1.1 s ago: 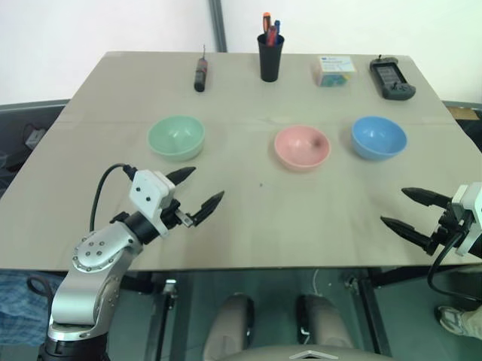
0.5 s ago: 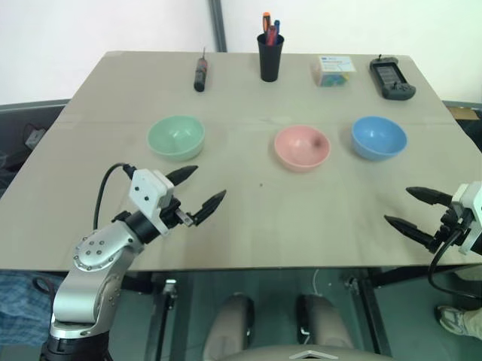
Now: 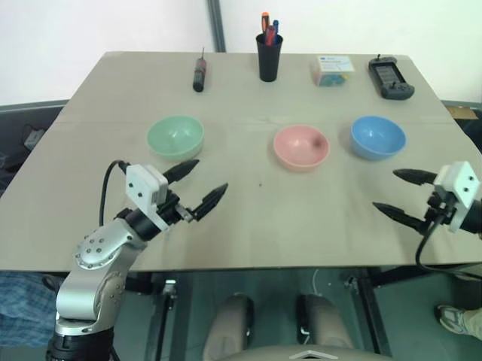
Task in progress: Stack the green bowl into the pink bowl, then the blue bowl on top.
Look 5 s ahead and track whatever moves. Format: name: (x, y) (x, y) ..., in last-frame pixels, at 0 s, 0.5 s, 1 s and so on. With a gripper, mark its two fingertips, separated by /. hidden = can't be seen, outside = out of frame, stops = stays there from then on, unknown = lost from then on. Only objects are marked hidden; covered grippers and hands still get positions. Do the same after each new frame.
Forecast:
pink bowl: (301, 148) (301, 148) (299, 148) (292, 155) (282, 167) (273, 179) (279, 180) stops
green bowl: (175, 138) (175, 138) (175, 138) (175, 138) (175, 138) (175, 138) (175, 138) (175, 138) (177, 136) (224, 130) (286, 144)
left gripper: (200, 159)/(228, 183) (184, 154)/(214, 173) (185, 164)/(213, 186) (188, 166)/(215, 189) (192, 164)/(218, 189) (196, 162)/(221, 188) (186, 144)/(214, 166) (181, 138)/(206, 159) (191, 137)/(209, 152) (234, 147)/(242, 154) (286, 168)/(289, 179)
right gripper: (392, 171)/(372, 203) (330, 149)/(323, 184) (304, 147)/(300, 180) (296, 156)/(294, 188) (285, 170)/(289, 204) (273, 183)/(285, 220) (325, 127)/(316, 171) (359, 126)/(346, 170) (366, 125)/(349, 169) (367, 128)/(350, 173) (366, 133)/(351, 179)

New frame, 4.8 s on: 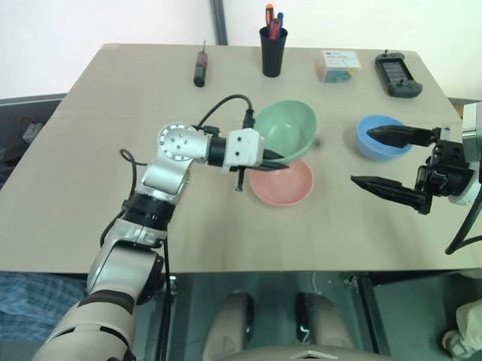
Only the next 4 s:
green bowl: (285, 132) (288, 162) (283, 170) (279, 176) stops
blue bowl: (379, 138) (379, 138) (379, 138) (379, 138) (377, 135) (374, 135) (337, 150) (300, 165) (278, 174)
left gripper: (285, 157)/(290, 167) (288, 184)/(287, 197) (258, 143)/(265, 162) (226, 114)/(240, 138) (209, 125)/(221, 151) (199, 132)/(212, 158) (188, 139)/(202, 163) (178, 146)/(192, 169) (172, 150)/(187, 172)
right gripper: (366, 132)/(350, 178) (367, 134)/(351, 180) (376, 129)/(357, 167) (379, 129)/(359, 158) (372, 135)/(357, 159) (368, 147)/(359, 156) (331, 146)/(326, 168) (295, 146)/(293, 180) (280, 144)/(278, 185)

